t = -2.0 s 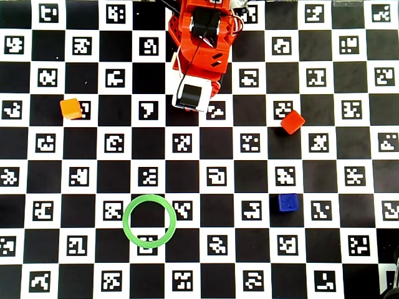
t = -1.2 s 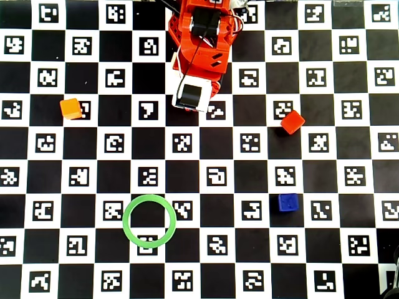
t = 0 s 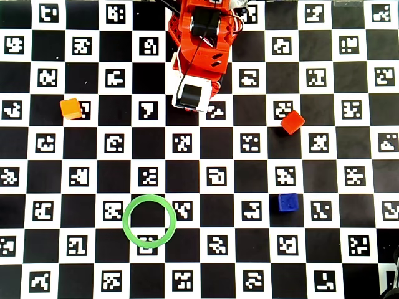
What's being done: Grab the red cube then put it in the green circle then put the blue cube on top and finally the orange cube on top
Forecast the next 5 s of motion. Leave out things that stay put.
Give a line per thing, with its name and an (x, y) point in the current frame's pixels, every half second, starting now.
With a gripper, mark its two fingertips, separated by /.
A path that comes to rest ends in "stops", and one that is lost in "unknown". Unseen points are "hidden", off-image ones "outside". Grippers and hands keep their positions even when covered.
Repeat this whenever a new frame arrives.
red robot gripper: (190, 110)/(186, 108) (190, 110)/(186, 108) (191, 110)/(187, 109) (201, 109)/(195, 105) (229, 100)/(220, 92) (273, 105)/(258, 88) (304, 120)/(282, 94) (317, 133)/(290, 104) (320, 142)/(291, 112) (315, 143)/(288, 114) (313, 144)/(286, 116)

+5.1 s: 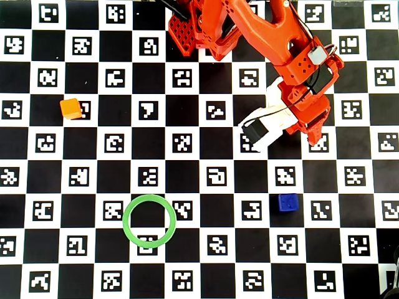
red robot gripper: (312, 145)/(286, 116) (303, 135)/(286, 116) (295, 127)/(284, 114) (290, 121)/(279, 109) (272, 141)/(261, 126) (216, 190)/(209, 172) (185, 212)/(181, 193) (161, 227)/(160, 208) (151, 232)/(150, 214) stops

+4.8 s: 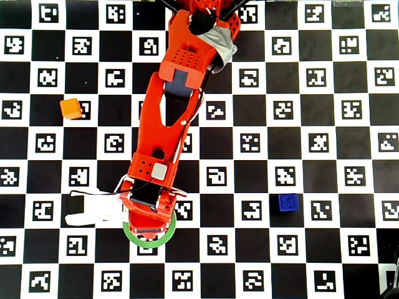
red robot gripper: (148, 231)/(149, 212) (148, 237)/(148, 211) (148, 243)/(148, 211) (147, 251)/(147, 210) (146, 256)/(147, 210) (158, 248)/(160, 202) (198, 233)/(200, 188) (251, 221)/(250, 179) (295, 215)/(289, 175) (300, 221)/(292, 182) (301, 225)/(292, 187)

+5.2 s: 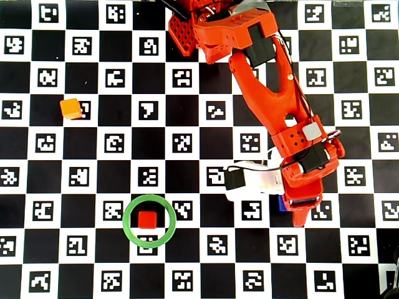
red robot gripper: (298, 226)/(290, 188) (294, 231)/(287, 192) (294, 230)/(287, 192) (292, 220)/(287, 192) (287, 209)/(283, 189) (273, 203)/(269, 185) (228, 206)/(226, 187) (187, 218)/(186, 198) (162, 229)/(163, 209) (152, 231)/(153, 212) (150, 232)/(150, 213)

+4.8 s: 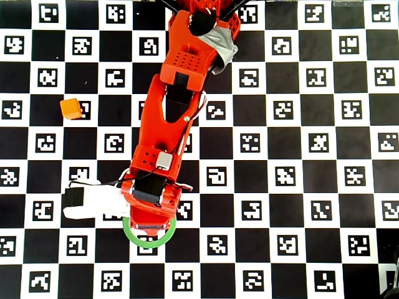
red robot gripper: (151, 232)/(152, 212) (148, 234)/(148, 214) (144, 234)/(145, 214) (144, 235)/(146, 212) (144, 234)/(145, 207) (142, 229)/(144, 195) (141, 225)/(143, 183) (128, 207)/(128, 163) (97, 170)/(94, 128) (67, 133)/(59, 94) (72, 131)/(63, 94)

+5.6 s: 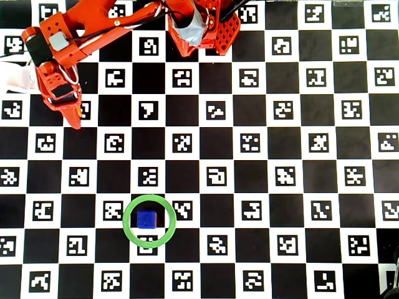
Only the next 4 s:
orange cube: (71, 108) (71, 108) (71, 108) (71, 108) (79, 107) (69, 109) (74, 137) (102, 164) hidden
red robot gripper: (78, 128)/(67, 94) (75, 134)/(66, 98) (77, 137)/(68, 100) (75, 126)/(69, 100) (82, 116)/(76, 98) (70, 120)/(65, 100) (75, 149)/(72, 128) (105, 176)/(102, 154) (126, 195)/(125, 174)

